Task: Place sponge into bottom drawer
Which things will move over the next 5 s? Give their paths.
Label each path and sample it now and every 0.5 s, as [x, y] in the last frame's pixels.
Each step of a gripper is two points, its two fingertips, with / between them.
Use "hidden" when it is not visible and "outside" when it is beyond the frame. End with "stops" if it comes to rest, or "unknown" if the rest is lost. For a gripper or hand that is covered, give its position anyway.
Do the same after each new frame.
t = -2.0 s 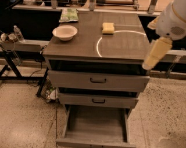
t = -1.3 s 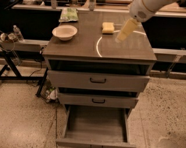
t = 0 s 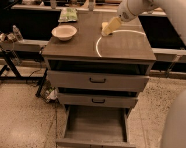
yellow sponge: [108, 28] [108, 28] [108, 28] [107, 28] [109, 26] [113, 21] [117, 18] [119, 18] [124, 23] [139, 33] [150, 45]
robot gripper with yellow fingers: [103, 35]/[115, 13] [96, 33]/[109, 16] [95, 34]/[107, 20] [99, 33]/[106, 24] [103, 31]/[108, 24] [110, 27]/[114, 21] [114, 26]/[120, 18] [117, 25]/[123, 17] [123, 32]/[130, 21] [141, 42]/[146, 29] [153, 54]/[157, 40]

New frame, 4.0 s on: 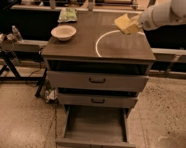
yellow sponge: [124, 23] [139, 33] [150, 45] [159, 58] [161, 75] [158, 92] [152, 110] [145, 123] [128, 122] [110, 119] [102, 118]
robot gripper with yellow fingers: [123, 32]/[130, 21] [141, 42]/[146, 29] [153, 54]/[157, 40] [162, 68]/[164, 53] [165, 84]/[164, 68] [163, 101]/[160, 85] [158, 120]/[153, 103] [150, 133]/[146, 115] [132, 131]/[130, 115] [112, 127]/[113, 114] [104, 126]/[105, 113]

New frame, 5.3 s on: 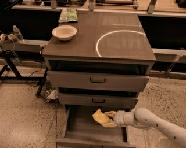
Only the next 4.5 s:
yellow sponge: [101, 117] [101, 118] [102, 119] [103, 120] [103, 120] [106, 123] stops
robot gripper with yellow fingers: [103, 125]/[104, 114] [102, 126]/[104, 114] [103, 126]/[104, 115] [104, 127]/[105, 116] [104, 127]/[106, 116] [105, 132]/[109, 112] [105, 134]/[111, 111] [114, 133]/[120, 112] [127, 128]/[129, 114] [139, 123]/[139, 115]

